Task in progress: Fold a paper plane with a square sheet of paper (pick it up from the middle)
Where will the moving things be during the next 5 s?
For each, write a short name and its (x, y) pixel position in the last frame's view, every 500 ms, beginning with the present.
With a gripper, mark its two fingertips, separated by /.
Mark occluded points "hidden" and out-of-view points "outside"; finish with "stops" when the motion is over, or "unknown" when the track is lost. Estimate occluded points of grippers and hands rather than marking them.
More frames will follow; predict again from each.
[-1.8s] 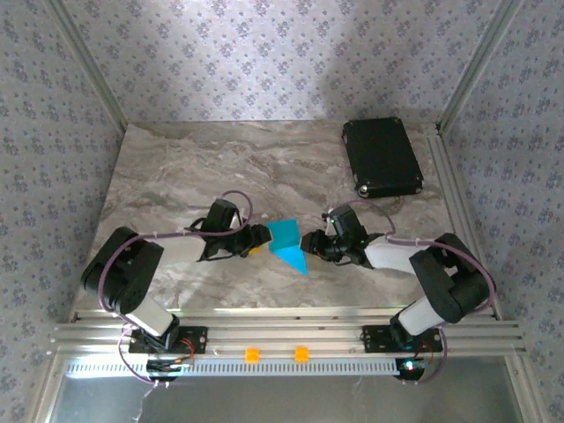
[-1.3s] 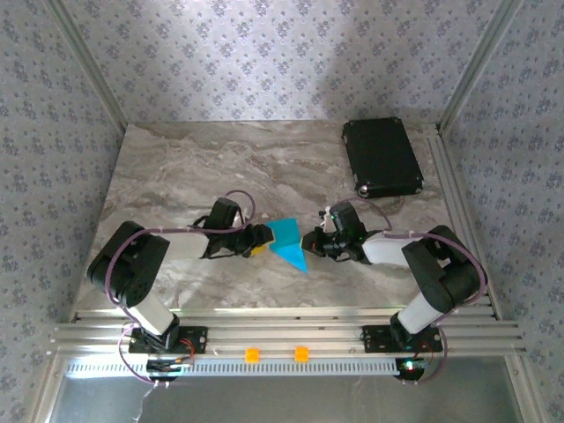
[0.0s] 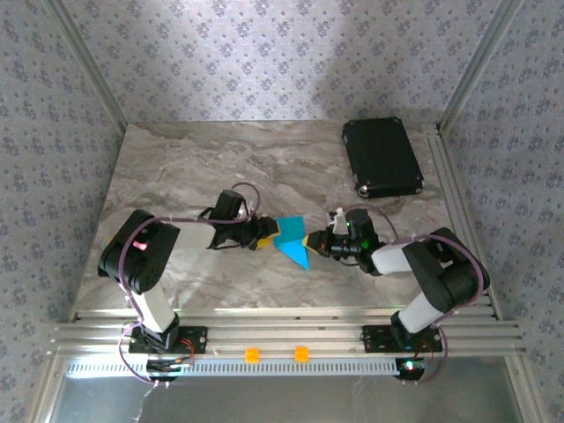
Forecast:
robot's left gripper: (271, 240)/(280, 232) (273, 239)/(282, 231) (281, 234)/(286, 230) (284, 232)/(284, 232) (276, 233)/(277, 232) stops
robot's right gripper: (304, 242)/(304, 242) (306, 239)/(306, 239) (309, 239)/(309, 239) (313, 244)/(316, 247) (309, 247)/(317, 246) (307, 251)/(316, 246) (306, 251)/(317, 246) (299, 254)/(311, 248) (298, 262)/(305, 254) (300, 259)/(304, 255) (298, 258)/(301, 255)

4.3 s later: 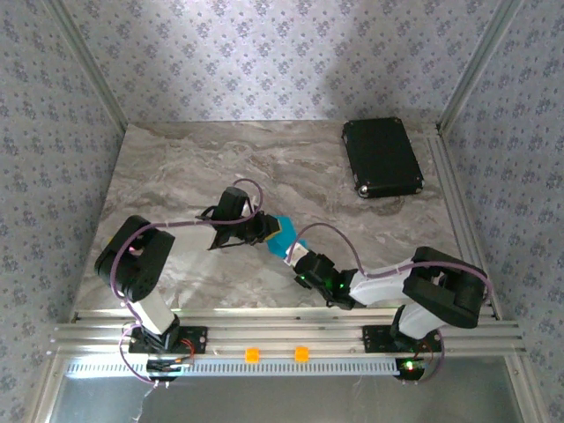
folded blue paper: (287, 241) (285, 240) (283, 240) (280, 238) (277, 237) stops
robot's left gripper: (278, 231)/(281, 229) (278, 232)/(281, 230) (278, 232)/(281, 230) (269, 231)/(277, 225) (262, 228)/(266, 225) (271, 235)/(272, 234) (275, 229)/(276, 228) stops
robot's right gripper: (300, 260)/(305, 255) (299, 258)/(302, 255) (298, 257)/(300, 256) (297, 257)/(297, 257) (294, 255)/(295, 254) (291, 254)/(292, 253) stops

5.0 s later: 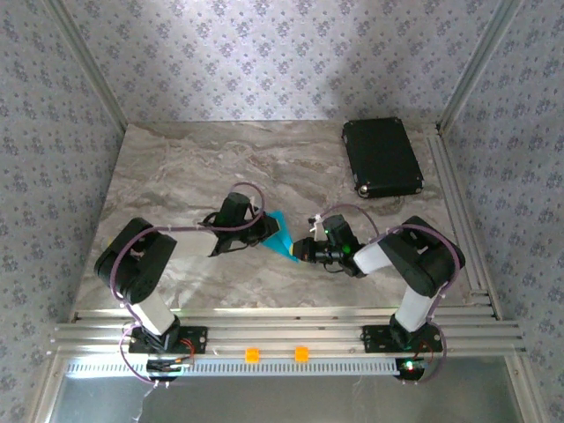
robot's right gripper: (291, 251)/(291, 251) (291, 250)/(291, 250) (291, 250)/(291, 250) (291, 250)/(291, 250) (291, 251)/(291, 251) (291, 251)/(291, 251) (290, 250)/(292, 251) (292, 255)/(294, 255) (295, 260)/(296, 260) stops

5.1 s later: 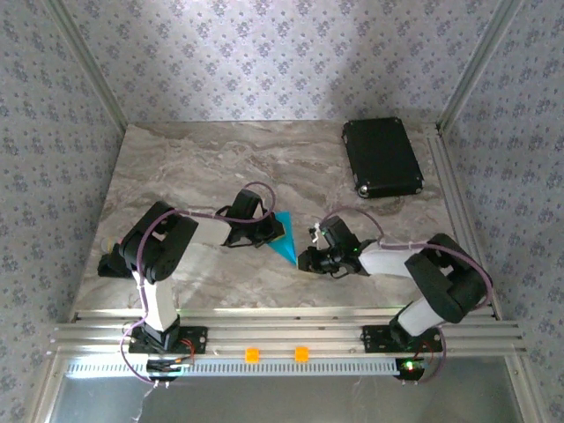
folded blue paper: (281, 235) (281, 235) (281, 235) (282, 236) (283, 238) (284, 239) (283, 238) (283, 238) (284, 242) stops
robot's right gripper: (298, 265)/(301, 265) (293, 246)/(294, 246) (281, 248)/(282, 248) (283, 253)/(283, 253) (289, 260)/(289, 260) (298, 272)/(298, 272) (294, 252)/(294, 252) (287, 250)/(287, 250) (291, 258)/(291, 258) stops

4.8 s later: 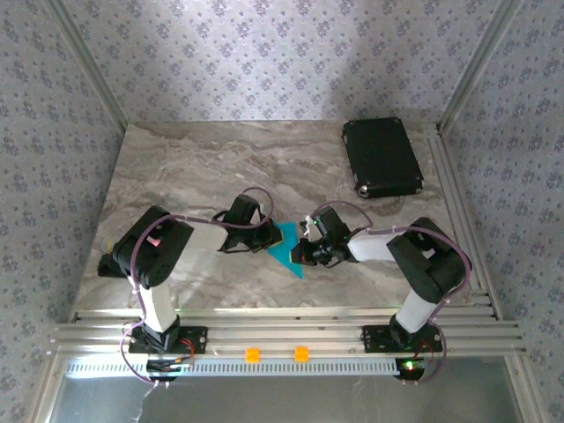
robot's left gripper: (281, 238)/(281, 238) (271, 223)/(271, 223) (267, 213)/(268, 213) (281, 234)/(282, 234) stops
robot's right gripper: (292, 261)/(292, 261) (293, 260)/(293, 260) (295, 262)/(295, 262) (297, 262)/(297, 262) (289, 250)/(290, 250) (288, 252)/(289, 252) (301, 266)/(303, 267) (284, 249)/(286, 249) (294, 269)/(297, 269) (307, 286)/(310, 286) (308, 271)/(316, 276)

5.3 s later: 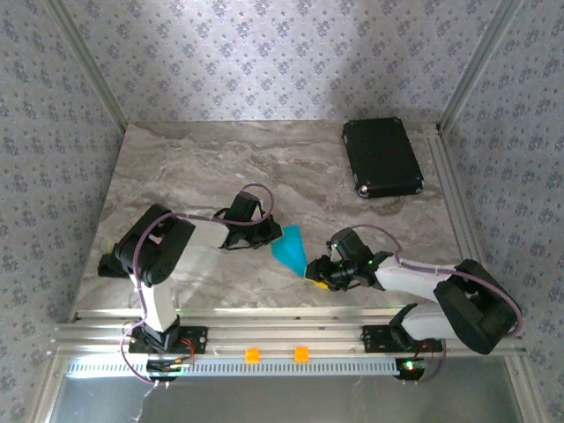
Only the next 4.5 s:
folded blue paper: (290, 249) (289, 249) (288, 249) (299, 242) (310, 235) (317, 230) (308, 236) (300, 242) (294, 246) (293, 248)
robot's left gripper: (281, 235)/(281, 234) (281, 235)/(281, 234) (280, 235)/(282, 233) (265, 211)/(274, 206) (230, 224)/(241, 216) (221, 228)/(232, 218) (223, 230)/(235, 220) (235, 233)/(245, 223) (254, 231)/(258, 228) (281, 226)/(283, 225)
robot's right gripper: (306, 277)/(315, 282) (299, 268)/(306, 273) (302, 265)/(303, 266) (313, 249)/(313, 249) (335, 237)/(335, 237) (313, 257)/(316, 255) (305, 244)/(313, 244) (301, 254)/(303, 255) (285, 255)/(288, 258) (304, 236)/(310, 240)

